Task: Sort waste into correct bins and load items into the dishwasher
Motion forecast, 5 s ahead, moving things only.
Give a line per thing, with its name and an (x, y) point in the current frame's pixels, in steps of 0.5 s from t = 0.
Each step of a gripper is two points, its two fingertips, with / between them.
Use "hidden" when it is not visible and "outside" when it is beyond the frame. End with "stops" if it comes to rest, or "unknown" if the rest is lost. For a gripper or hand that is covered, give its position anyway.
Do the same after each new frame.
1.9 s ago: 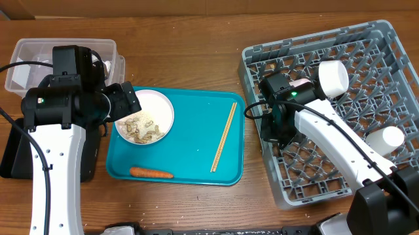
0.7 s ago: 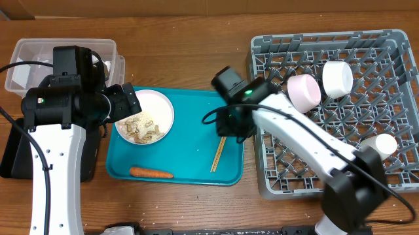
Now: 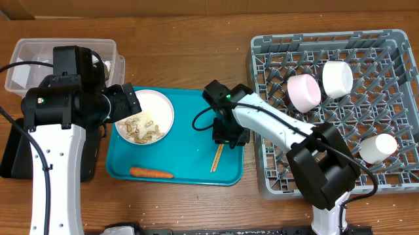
wooden chopstick: (225, 137) (225, 137) (227, 138) (230, 139) (234, 141) (243, 135) (258, 122) (265, 120) stops
robot's right gripper: (224, 141)/(235, 142) (224, 144)/(235, 145) (223, 143)/(234, 145) (226, 146)/(236, 148) (230, 146)/(231, 147) (241, 142)/(242, 142) (277, 125)/(277, 125) (269, 133)/(281, 131) (231, 96)/(247, 94) (216, 126)/(232, 127) (218, 133)/(228, 134)

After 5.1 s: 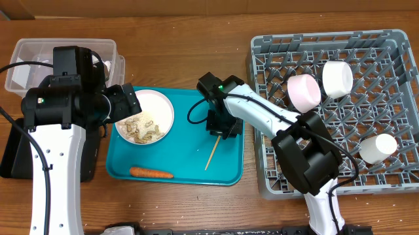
wooden chopstick: (219, 136) (223, 139) (234, 139) (269, 119) (274, 125) (273, 130) stops
robot's left gripper: (108, 117)/(138, 103) (108, 117)/(138, 103) (108, 117)/(138, 103) (108, 117)/(138, 103) (108, 117)/(138, 103) (108, 118)/(139, 104) (133, 110)/(165, 102) (163, 120)/(191, 117) (166, 126)/(187, 123) (171, 126)/(175, 126) (169, 129)/(169, 129)
robot's right gripper: (219, 134)/(228, 135) (224, 138)/(226, 138) (232, 139)/(232, 139) (272, 113)/(272, 113) (273, 123)/(273, 123) (269, 116)/(279, 115) (304, 98)/(337, 105) (321, 103)/(355, 115) stops

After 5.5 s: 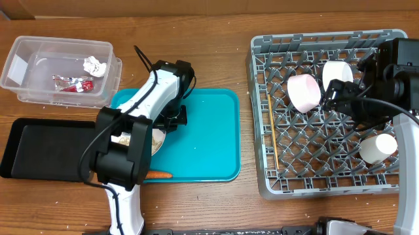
pale pink plate: (136, 129) (124, 123) (92, 130) (82, 130) (73, 130) (67, 128) (63, 125) (58, 122) (56, 122) (73, 119) (137, 106)
rice and peanut scraps: (136, 140) (126, 138) (97, 143) (87, 149) (77, 154) (73, 158) stops
robot's left gripper: (165, 132)/(165, 132) (152, 123)/(152, 123) (122, 123)/(122, 123) (101, 120)/(101, 120) (89, 117)/(89, 117) (76, 115)/(76, 115) (66, 114)/(66, 114) (63, 111)/(63, 111) (56, 110)/(56, 110) (63, 109)/(63, 109) (148, 97)/(148, 97)

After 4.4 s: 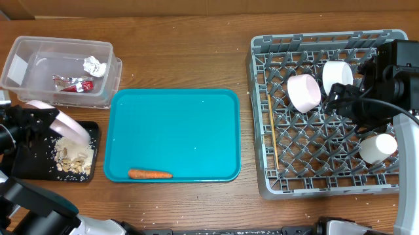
pale pink plate: (59, 123) (127, 104) (178, 110) (193, 122) (194, 126) (194, 126) (199, 119) (223, 86) (283, 50) (392, 33) (410, 45)
robot's left gripper: (58, 110)/(58, 110) (128, 99)/(128, 99) (205, 106)/(205, 106) (215, 123)/(219, 124) (127, 111)/(152, 101) (86, 123)/(115, 106) stops
robot's right gripper: (323, 108)/(356, 119) (323, 108)/(356, 119) (323, 108)/(356, 119) (323, 108)/(356, 119) (292, 89)/(325, 95) (217, 117)/(240, 114) (218, 131)/(222, 131) (236, 116)/(236, 116) (330, 63)/(330, 63) outside outside

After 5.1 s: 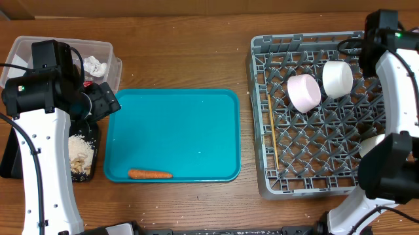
pale pink plate: (409, 49) (390, 65) (377, 54) hidden (378, 55) stops
robot's left gripper: (85, 123)/(115, 106) (85, 123)/(115, 106) (85, 123)/(115, 106) (85, 123)/(115, 106) (90, 124)/(121, 106) (136, 155)/(167, 144) (151, 176)/(178, 156) (154, 179)/(177, 157) (151, 177)/(172, 155) (152, 173)/(167, 158) (146, 176)/(163, 154)
robot's right gripper: outside (409, 89)/(409, 89) (377, 80)/(393, 90) (369, 69)/(400, 90) (304, 93)/(339, 106) (286, 102)/(321, 109) (288, 105)/(323, 112) stops

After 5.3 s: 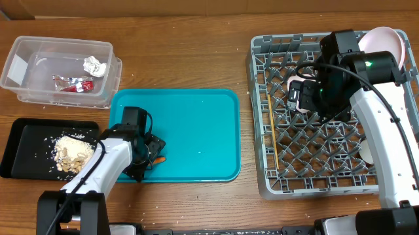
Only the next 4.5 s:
orange carrot: (145, 165) (142, 160) (137, 155) (115, 142) (71, 144) (49, 153) (54, 159) (54, 164) hidden hidden
robot's left gripper: (142, 173)/(157, 150) (145, 163)/(149, 157) (142, 160)/(145, 156) (121, 137)/(124, 134) (65, 151)/(67, 146) (49, 160)/(51, 156) (50, 165)/(55, 155) (48, 154)/(59, 135) (100, 138)/(126, 127) (96, 154)/(127, 143)
robot's right gripper: (288, 107)/(323, 113) (288, 107)/(323, 113) (288, 108)/(323, 115) (290, 110)/(326, 117) (290, 111)/(326, 117) (291, 112)/(327, 119) (291, 113)/(327, 119) (289, 105)/(325, 112) (277, 78)/(310, 82) (284, 98)/(319, 101)

